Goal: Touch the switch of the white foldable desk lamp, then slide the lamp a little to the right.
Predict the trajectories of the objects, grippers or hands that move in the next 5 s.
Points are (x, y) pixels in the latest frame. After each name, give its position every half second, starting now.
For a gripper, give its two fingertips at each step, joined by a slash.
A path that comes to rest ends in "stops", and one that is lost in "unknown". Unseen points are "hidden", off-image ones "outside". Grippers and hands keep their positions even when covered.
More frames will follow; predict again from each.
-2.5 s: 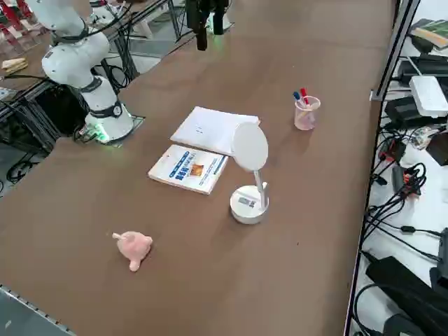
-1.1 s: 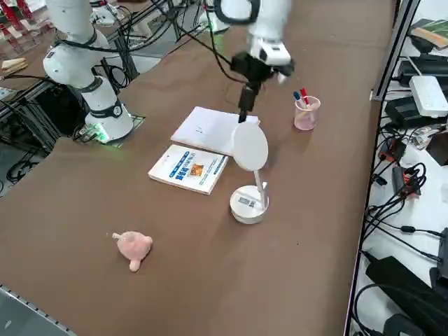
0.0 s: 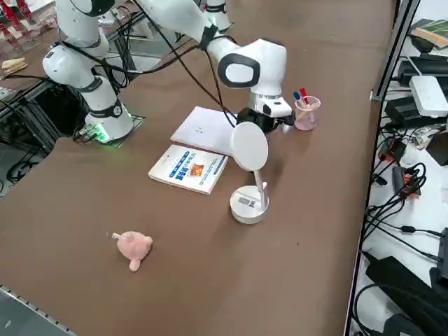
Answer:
gripper: (252, 172)/(257, 160) (250, 182)/(255, 169) (252, 187)/(256, 174) (251, 190)/(256, 177) (251, 191)/(255, 178) (252, 191)/(255, 178) (252, 191)/(256, 178) (255, 189)/(258, 176) (265, 174)/(266, 163) (270, 163)/(260, 154) (275, 161)/(253, 154)

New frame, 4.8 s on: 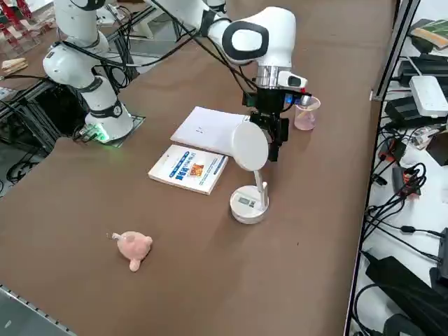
white foldable desk lamp: (250, 172) (250, 172) (250, 172) (250, 172) (250, 172) (250, 172) (249, 174) (249, 175) (239, 174) (220, 171) (201, 167)
gripper: (273, 160)/(256, 152) (276, 165)/(251, 159) (284, 170)/(256, 165) (289, 166)/(260, 163) (289, 172)/(259, 169) (286, 185)/(255, 180) (273, 194)/(261, 192) (269, 194)/(263, 193) (255, 194)/(250, 192) (226, 196)/(222, 194) (210, 194)/(208, 191)

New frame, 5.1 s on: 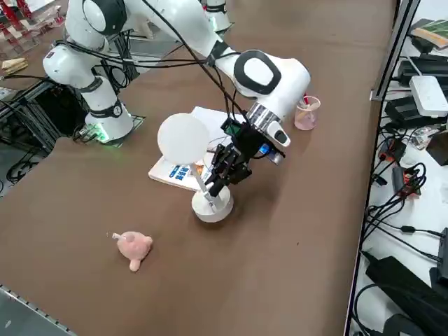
white foldable desk lamp: (196, 166) (197, 169) (199, 172) (200, 174) (200, 175) (202, 177) (206, 180) (210, 182) stops
gripper: (210, 193)/(208, 189) (213, 197)/(210, 194) (213, 199)/(210, 196) (213, 199)/(210, 196) (213, 200)/(210, 197) (216, 202)/(209, 193) (219, 203)/(208, 191) (225, 202)/(210, 186) (237, 193)/(221, 178) (254, 175)/(235, 162) (268, 124)/(250, 115)

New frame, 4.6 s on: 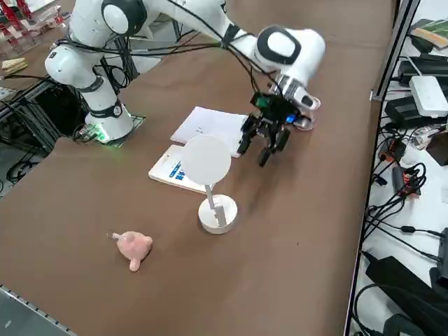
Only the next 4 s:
gripper: (260, 164)/(240, 153) (265, 109)/(248, 99) (241, 58)/(234, 47) (205, 16)/(210, 5) outside (215, 6)/outside (217, 0)/outside (210, 18)/(228, 5) (202, 30)/(221, 16)

